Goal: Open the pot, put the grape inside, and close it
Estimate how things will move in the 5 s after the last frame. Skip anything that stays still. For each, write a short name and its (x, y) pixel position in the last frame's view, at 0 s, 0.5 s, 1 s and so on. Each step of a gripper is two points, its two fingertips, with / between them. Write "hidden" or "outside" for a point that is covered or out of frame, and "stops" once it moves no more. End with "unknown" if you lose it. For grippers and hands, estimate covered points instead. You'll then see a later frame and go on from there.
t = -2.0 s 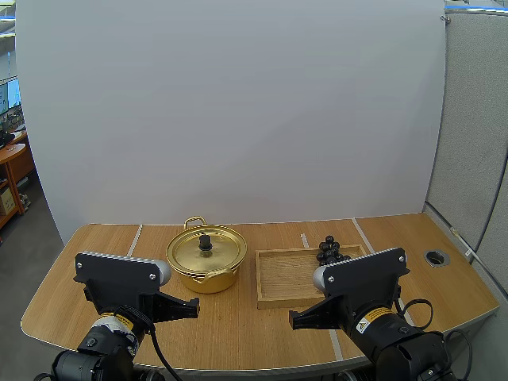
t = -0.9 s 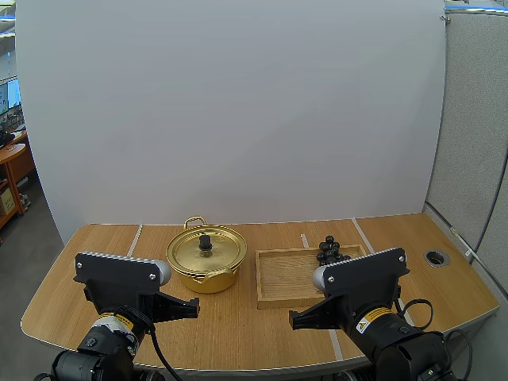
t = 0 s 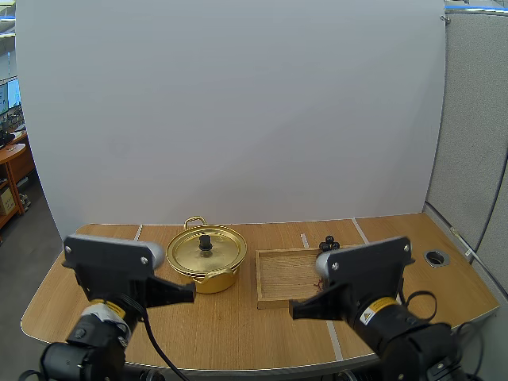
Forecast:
left gripper: (139, 266)/(143, 266) (118, 208)/(123, 208) (115, 185)/(120, 185) (141, 133)/(144, 133) (152, 146)/(162, 147) (144, 179)/(183, 187) (166, 197)/(199, 206) (192, 200)/(219, 211) (198, 224)/(221, 234) (199, 230)/(218, 240) (200, 236)/(215, 243)
right gripper: (331, 275)/(335, 275) (338, 214)/(343, 214) (348, 204)/(352, 203) (355, 201)/(360, 200) (346, 208)/(355, 207) (323, 221)/(371, 217) (325, 227)/(373, 224) (328, 236)/(375, 231) (329, 240)/(377, 234) stops

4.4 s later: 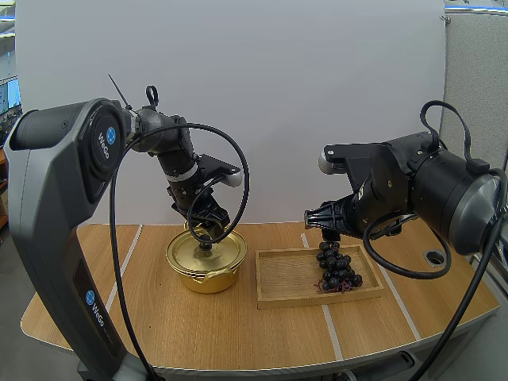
gold pot lid with black knob: (206, 249) (206, 249) (206, 249) (201, 200) (184, 89) (171, 9) (169, 0) stops
left gripper: (198, 229)/(219, 240) (200, 235)/(215, 242) (201, 240)/(212, 245) (196, 192)/(205, 197) (178, 82)/(188, 87) (164, 8)/(174, 9) (161, 0)/(172, 0) stops
right gripper: (329, 240)/(377, 234) (329, 240)/(377, 234) (329, 240)/(377, 234) (329, 240)/(377, 234) (329, 240)/(377, 234) (329, 239)/(376, 234) (327, 235)/(375, 231) (321, 234)/(364, 231) (320, 245)/(360, 242) (321, 258)/(357, 256) (321, 271)/(354, 269)

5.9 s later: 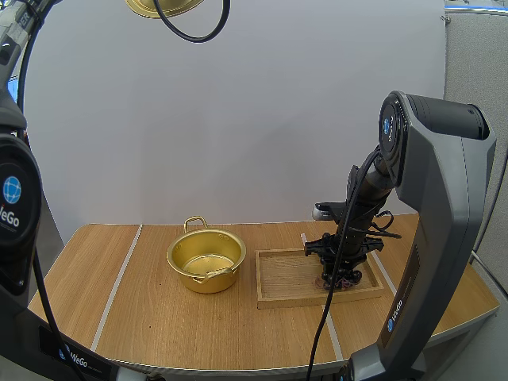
bunch of dark grapes: (337, 264) (328, 233) (304, 205) (235, 201) (200, 220) (203, 237) (208, 248) (209, 251) (209, 254) stops
right gripper: (328, 268)/(344, 266) (318, 238)/(335, 236) (294, 211)/(312, 209) (226, 210)/(242, 206) (191, 229)/(208, 224) (195, 245)/(211, 240) (200, 256)/(215, 251) (200, 259)/(216, 253) (197, 261)/(222, 251) (197, 243)/(228, 229) (199, 211)/(232, 194)

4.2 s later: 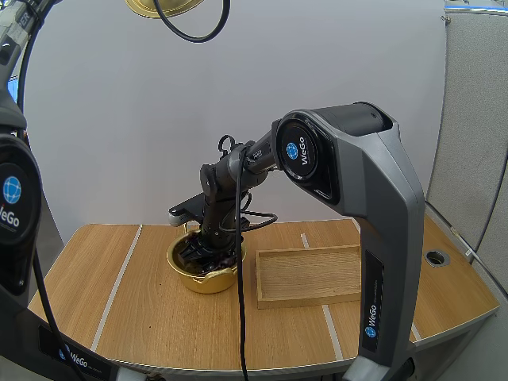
gold pot lid with black knob: (169, 0) (169, 0) (169, 0) (169, 0) (169, 0) (169, 0) (173, 22) (178, 50) (183, 79) (192, 126) (201, 179)
left gripper: (161, 0)/(171, 0) (161, 0)/(171, 0) (161, 0)/(171, 0) (161, 0)/(171, 0) (161, 0)/(171, 0) (161, 0)/(171, 0) (166, 20)/(176, 22) (171, 46)/(181, 49) (177, 71)/(187, 76) (186, 118)/(196, 123) (196, 171)/(206, 175)
right gripper: (195, 262)/(225, 250) (198, 230)/(230, 215) (200, 198)/(234, 180) (227, 176)/(265, 159) (260, 157)/(303, 141) (294, 126)/(341, 119) (308, 145)/(352, 142) (318, 176)/(357, 175) (327, 207)/(363, 208) (329, 212)/(364, 214) (330, 212)/(365, 213)

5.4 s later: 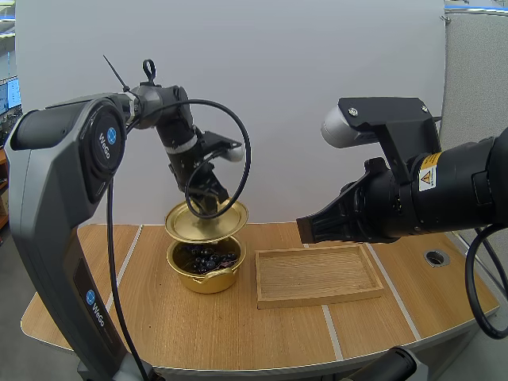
gold pot lid with black knob: (206, 220) (213, 237) (218, 243) (218, 244) (218, 243) (218, 243) (218, 243) (218, 243) (218, 243) (215, 243) (211, 238)
left gripper: (202, 212)/(211, 216) (208, 231)/(217, 235) (213, 237)/(221, 240) (208, 236)/(227, 244) (207, 209)/(229, 220) (204, 164)/(227, 176) (206, 173)/(229, 185) (208, 225)/(229, 235) (207, 233)/(229, 243) (209, 236)/(220, 241) (206, 232)/(215, 236)

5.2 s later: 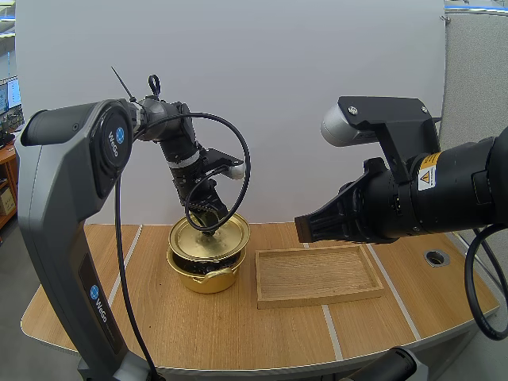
gold pot lid with black knob: (210, 236) (207, 244) (206, 250) stops
left gripper: (204, 230)/(213, 234) (201, 238)/(210, 242) (201, 245)/(210, 249) (193, 243)/(214, 253) (182, 151)/(206, 162) (144, 90)/(176, 90) (88, 58)/(128, 52) (41, 67)/(86, 61) (69, 166)/(99, 162) (101, 202)/(113, 203) (125, 225)/(130, 225)
right gripper: (329, 211)/(364, 213) (329, 211)/(364, 213) (329, 211)/(364, 213) (329, 211)/(364, 213) (329, 211)/(364, 213) (329, 211)/(364, 213) (331, 209)/(363, 211) (337, 204)/(362, 207) (351, 188)/(363, 191) (362, 177)/(368, 178) (353, 202)/(358, 202)

